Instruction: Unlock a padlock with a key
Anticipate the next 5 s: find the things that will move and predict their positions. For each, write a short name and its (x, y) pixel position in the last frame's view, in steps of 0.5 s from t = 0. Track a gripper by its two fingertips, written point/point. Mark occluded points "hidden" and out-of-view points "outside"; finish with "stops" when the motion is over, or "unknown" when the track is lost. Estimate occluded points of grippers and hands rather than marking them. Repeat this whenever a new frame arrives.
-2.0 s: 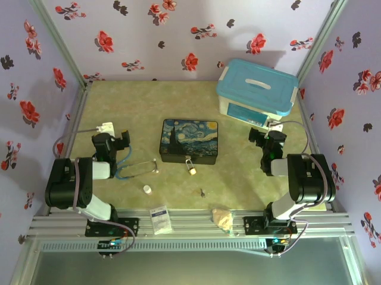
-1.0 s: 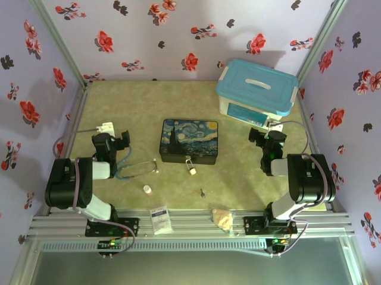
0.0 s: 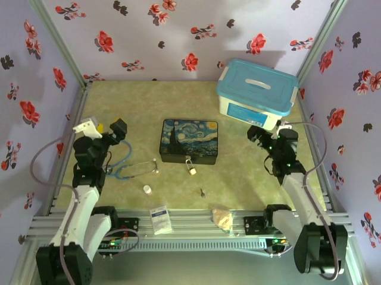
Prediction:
small metal key: (202, 194) hidden hidden hidden hidden hidden (196, 177) (193, 175) (188, 173) (180, 167) (179, 161)
robot's left gripper: (96, 125)/(114, 117) (147, 156)/(164, 154) (165, 164)/(182, 164) (162, 164)/(179, 162) (163, 164)/(179, 162) (166, 166)/(181, 164) (181, 162)/(189, 163) (190, 162)/(191, 162) (189, 161)/(189, 161) (178, 150)/(178, 150) (176, 149)/(176, 149)
robot's right gripper: (253, 128)/(270, 136) (217, 171)/(232, 172) (199, 193)/(207, 190) (198, 194)/(204, 192) (201, 195)/(205, 193) (204, 193)/(204, 193) (197, 179)/(197, 179) (194, 175)/(194, 175) (189, 176)/(201, 172) (181, 166)/(187, 162) (181, 159)/(182, 158)

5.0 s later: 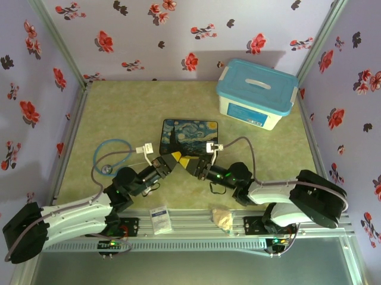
small metal key: (179, 161) (179, 162) (179, 162) (181, 163) (190, 161) (201, 161) (205, 165) (209, 170) (209, 172) (205, 172) (202, 172)
robot's left gripper: (176, 149)/(176, 149) (175, 149)/(175, 149) (175, 150)/(175, 150) (175, 150)/(175, 150) (166, 151)/(178, 147) (175, 164)/(189, 162) (185, 164)/(195, 164) (189, 166)/(194, 166) (190, 167)/(191, 166) (193, 166)/(194, 166) (193, 164)/(194, 163)
robot's right gripper: (181, 159)/(182, 158) (182, 160)/(183, 159) (182, 161)/(182, 160) (183, 162)/(183, 161) (193, 161)/(193, 161) (211, 166)/(211, 166) (212, 170)/(212, 170) (214, 172)/(214, 172) (209, 174)/(209, 174) (206, 176)/(206, 176) (204, 174)/(204, 174)

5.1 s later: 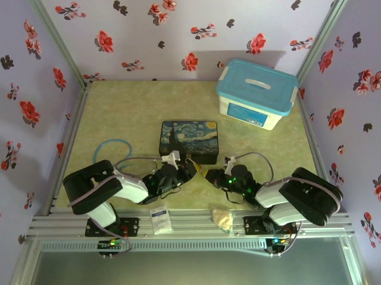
small metal key: (201, 172) (203, 170) (204, 169) (203, 168) (202, 165) (200, 164) (201, 166) (203, 168) (206, 169) (204, 168) (203, 167)
robot's right gripper: (204, 173)/(204, 173) (206, 171)/(206, 171) (209, 171)/(209, 171) (207, 169)/(207, 169) (205, 165)/(205, 165) (202, 166)/(202, 166) (204, 167)/(204, 167) (205, 169)/(205, 169) (208, 169)/(208, 169) (206, 167)/(206, 167) (204, 166)/(204, 166)

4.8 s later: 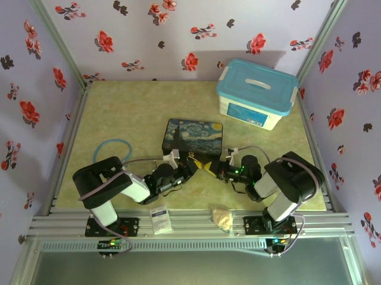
small metal key: (203, 167) (202, 167) (202, 167) (202, 168) (204, 169) (201, 171) hidden hidden hidden (203, 179) (205, 181)
brass padlock: (195, 162) (194, 162) (193, 162) (193, 162) (195, 163) (193, 164) (192, 166) (191, 167) (192, 169) (195, 171) (197, 172)
robot's left gripper: (196, 161)/(197, 161) (195, 161)/(195, 160) (194, 161)/(195, 160) (193, 161)/(194, 161) (196, 163)/(196, 162) (193, 164)/(194, 163) (193, 166)/(194, 165) (193, 166)/(194, 165) (193, 167)/(194, 166) (197, 171)/(197, 171) (198, 173)/(199, 173)
robot's right gripper: (205, 166)/(205, 166) (203, 166)/(203, 166) (203, 166)/(203, 166) (200, 166)/(202, 169) (206, 170)/(213, 169) (206, 180)/(213, 173) (203, 175)/(209, 169) (199, 172)/(203, 169) (200, 173)/(201, 172) (203, 178)/(203, 178) (204, 181)/(204, 181)

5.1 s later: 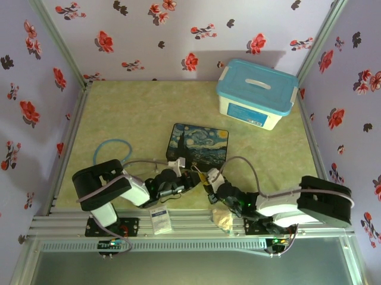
small metal key: (205, 181) (201, 182) (198, 180) (192, 180) (187, 180) (185, 181) hidden hidden hidden hidden hidden
brass padlock: (198, 173) (194, 174) (190, 173) hidden hidden hidden hidden hidden hidden hidden hidden
Starry Night tin box: (197, 148) (194, 150) (193, 149) (190, 148) (187, 147) stops
robot's left gripper: (199, 173)/(200, 173) (195, 174)/(195, 174) (191, 173)/(192, 172) (182, 174)/(183, 173) (179, 172)/(181, 172) (177, 172)/(180, 172) (173, 172)/(178, 171) (173, 172)/(179, 171) (176, 173)/(179, 173) (173, 172)/(176, 172) (169, 174)/(172, 175)
robot's right gripper: (205, 181)/(205, 180) (207, 179)/(212, 176) (214, 173)/(223, 170) (211, 170)/(220, 168) (211, 170)/(220, 168) (211, 170)/(220, 168) (211, 170)/(220, 168) (211, 170)/(220, 169) (212, 172)/(220, 171) stops

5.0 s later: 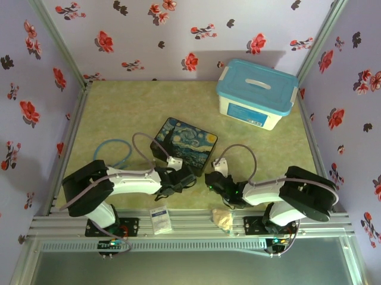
brass padlock: hidden hidden hidden (168, 165) (168, 164) (168, 163) (168, 162) (172, 165) (176, 168) (176, 168) hidden
Starry Night tin box: (184, 147) (183, 147) (183, 147) (180, 144) (178, 142) (178, 140) (179, 140) (183, 141) (186, 141) stops
robot's left gripper: (169, 174)/(172, 175) (175, 174)/(181, 176) (171, 169)/(182, 170) (143, 145)/(159, 142) (140, 132)/(157, 130) (135, 118)/(154, 115) (143, 123)/(158, 120) (147, 133)/(161, 131) (152, 143)/(166, 140) (148, 139)/(163, 136) (146, 143)/(162, 140)
robot's right gripper: (209, 173)/(217, 171) (208, 172)/(217, 171) (204, 171)/(213, 170) (189, 175)/(198, 172) (188, 167)/(197, 166) (192, 168)/(202, 166) (169, 176)/(178, 172) (182, 167)/(192, 165) (187, 167)/(197, 166) (172, 170)/(183, 169) (173, 170)/(183, 170)

